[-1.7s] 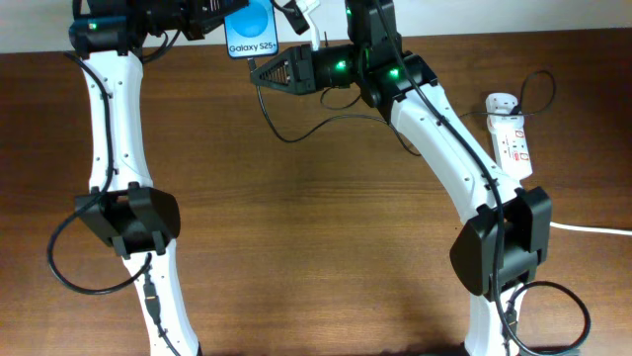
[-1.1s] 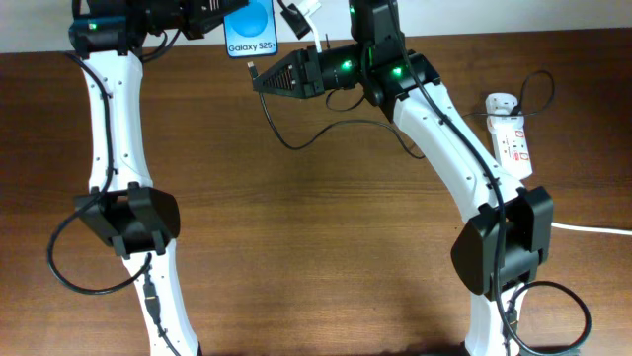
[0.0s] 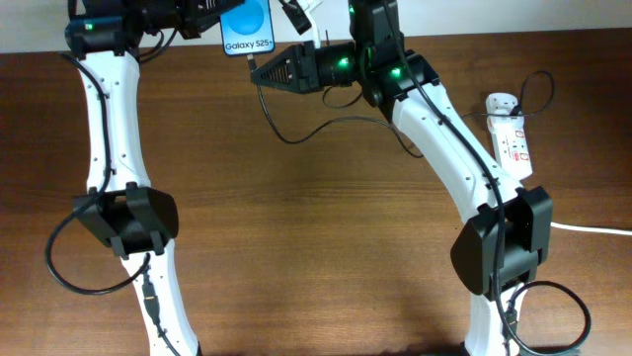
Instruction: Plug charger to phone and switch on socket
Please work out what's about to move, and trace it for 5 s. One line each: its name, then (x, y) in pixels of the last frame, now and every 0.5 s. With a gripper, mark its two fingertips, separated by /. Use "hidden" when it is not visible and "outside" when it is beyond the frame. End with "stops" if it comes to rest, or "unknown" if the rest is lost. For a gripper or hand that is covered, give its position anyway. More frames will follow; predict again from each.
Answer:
blue-screen Galaxy phone: (246, 20) (244, 18) (243, 18) (217, 9) stops
black charger cable: (394, 131) (389, 125) (383, 119) (382, 117) (379, 114) stops
robot's left gripper: (241, 0)/(241, 0) outside outside outside outside outside stops
robot's right gripper: (253, 77)/(253, 77) (250, 69)/(250, 69) (238, 64)/(238, 65) (241, 51)/(241, 51) (236, 47)/(236, 47) (230, 53)/(231, 53) (231, 46)/(231, 46) (225, 50)/(225, 51) (230, 48)/(230, 48) (228, 45)/(229, 45) (229, 50)/(229, 50)

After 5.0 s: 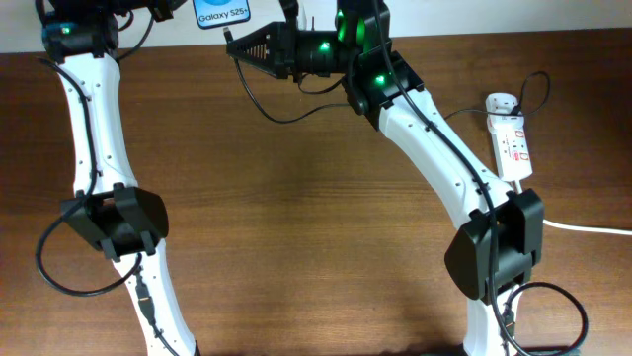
blue-screen Galaxy phone: (220, 8) (220, 8) (220, 7) (219, 7) (207, 5) (208, 6) (219, 7) (232, 6) (237, 6) stops
black charger cable: (376, 115) (376, 113) (376, 113) (376, 113) (377, 117) (379, 123) (383, 126) (391, 124) (390, 120) stops
robot's right gripper: (229, 51)/(229, 51) (229, 48)/(229, 48) (229, 46)/(230, 46) (230, 44)/(230, 44) (229, 32)/(229, 32) (234, 80)/(234, 80) (246, 82)/(246, 82) (239, 57)/(239, 57) (247, 45)/(247, 45) stops

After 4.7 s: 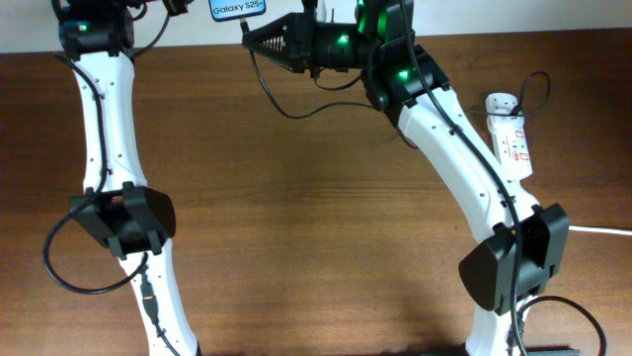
blue-screen Galaxy phone: (237, 5) (237, 5) (238, 5) (238, 5) (238, 5) (238, 5) (238, 4) (239, 4) (241, 4) (246, 9) (260, 38)
black charger cable: (389, 118) (389, 118) (389, 118) (389, 118) (388, 118) (388, 118) (389, 118) (389, 117) (389, 117) (390, 127) (397, 147)
robot's left gripper: outside outside outside outside outside outside outside outside outside outside (247, 36)/(247, 36)
robot's right gripper: (245, 42)/(245, 42) (245, 41)/(245, 42) (245, 42)/(245, 42) (243, 41)/(243, 41) (243, 42)/(243, 43) (243, 43)/(243, 43) (247, 39)/(247, 39) (246, 38)/(247, 39) (247, 37)/(247, 37) (246, 30)/(249, 33) (304, 76)/(334, 99)

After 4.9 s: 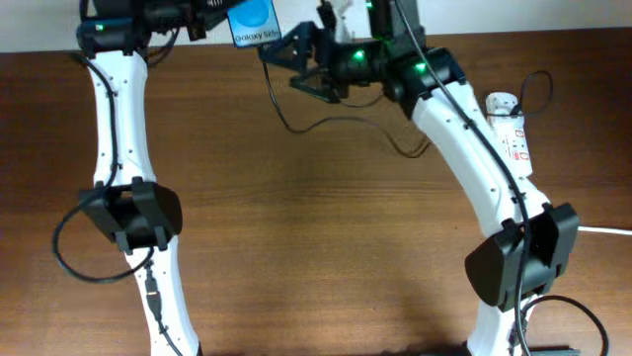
blue-screen Galaxy phone: (252, 16) (269, 113) (266, 124) (277, 133) (296, 140) (312, 146) stops
black charger cable: (392, 140) (404, 164) (401, 166) (407, 169) (418, 173) (427, 176) stops
robot's left gripper: outside (269, 108)/(270, 108) (268, 128)/(268, 128) (284, 131)/(284, 131) (302, 144)/(332, 131) (168, 91)/(214, 78) stops
robot's right gripper: (263, 55)/(287, 79) (353, 109)/(390, 123) (353, 114)/(391, 126) (353, 115)/(390, 126) (376, 114)/(417, 127) (553, 125)/(597, 152) (521, 131)/(555, 156) (520, 131)/(553, 157) (517, 133)/(550, 159) (543, 109)/(591, 137) (481, 256)/(534, 280)

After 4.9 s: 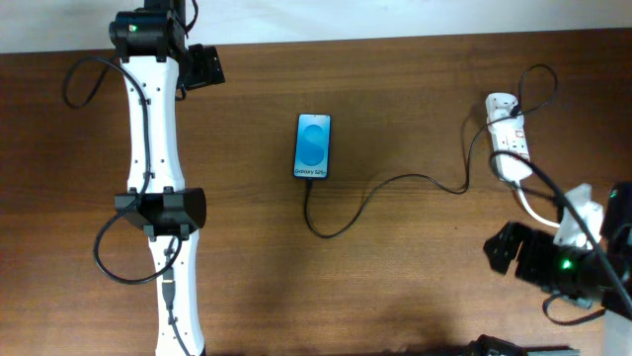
robot's left gripper: (167, 91)/(214, 78) (167, 91)/(214, 78) (167, 91)/(214, 78) (168, 91)/(214, 78) (168, 91)/(214, 78) (168, 91)/(214, 78) (168, 91)/(214, 78) (111, 87)/(173, 67) (112, 229)/(177, 211) (151, 209)/(209, 208) (158, 214)/(215, 216)
robot's right gripper: (489, 240)/(544, 262) (486, 267)/(546, 280) (470, 298)/(536, 283) (425, 243)/(476, 218) (434, 218)/(487, 204) stops

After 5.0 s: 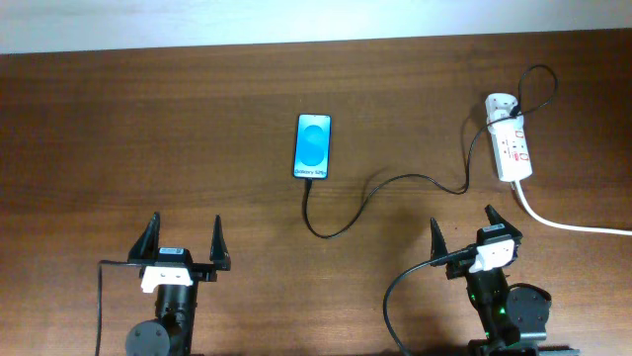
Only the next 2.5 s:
robot's left gripper: (158, 214)/(215, 216) (162, 228)/(214, 225) stops
robot's right gripper: (434, 220)/(485, 207) (434, 220)/(486, 207) (434, 220)/(485, 207) (442, 216)/(495, 209) stops

